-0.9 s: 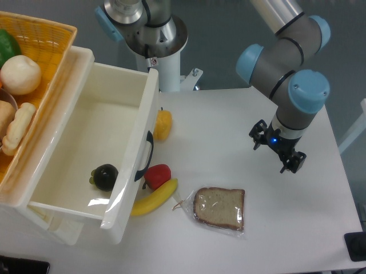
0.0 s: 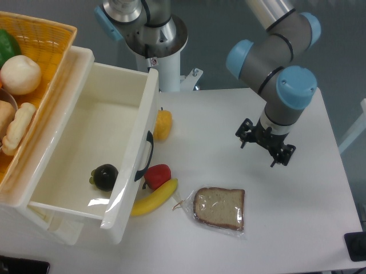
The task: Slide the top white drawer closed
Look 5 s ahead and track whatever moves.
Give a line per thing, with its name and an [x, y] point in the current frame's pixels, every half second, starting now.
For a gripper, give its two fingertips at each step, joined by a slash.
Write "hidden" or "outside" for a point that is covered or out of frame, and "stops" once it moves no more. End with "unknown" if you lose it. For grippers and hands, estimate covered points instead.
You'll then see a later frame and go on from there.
white drawer with black handle: [98, 145] [98, 145] [98, 145] [98, 145] [98, 145] [97, 145] [92, 144] [82, 142] [72, 141] [61, 139] [51, 137]
gripper: [272, 163]/[245, 147] [263, 158]/[235, 143] [225, 161]/[216, 157] [185, 155]/[185, 155] [169, 161]/[169, 161] [156, 163]/[156, 163] [149, 160]/[149, 160] [137, 157]/[137, 157] [122, 156]/[122, 156] [107, 155]/[107, 155] [93, 153]/[93, 153]

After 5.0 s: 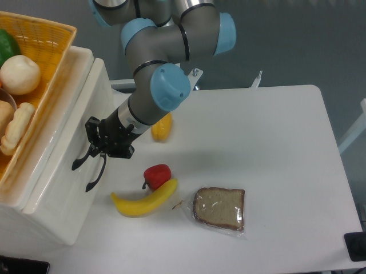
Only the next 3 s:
gripper: [93, 153]/[93, 153] [94, 153]/[91, 151] [129, 164]/[99, 144] [193, 168]/[161, 152] [255, 165]/[224, 150] [288, 152]/[255, 141] [300, 157]/[269, 142]

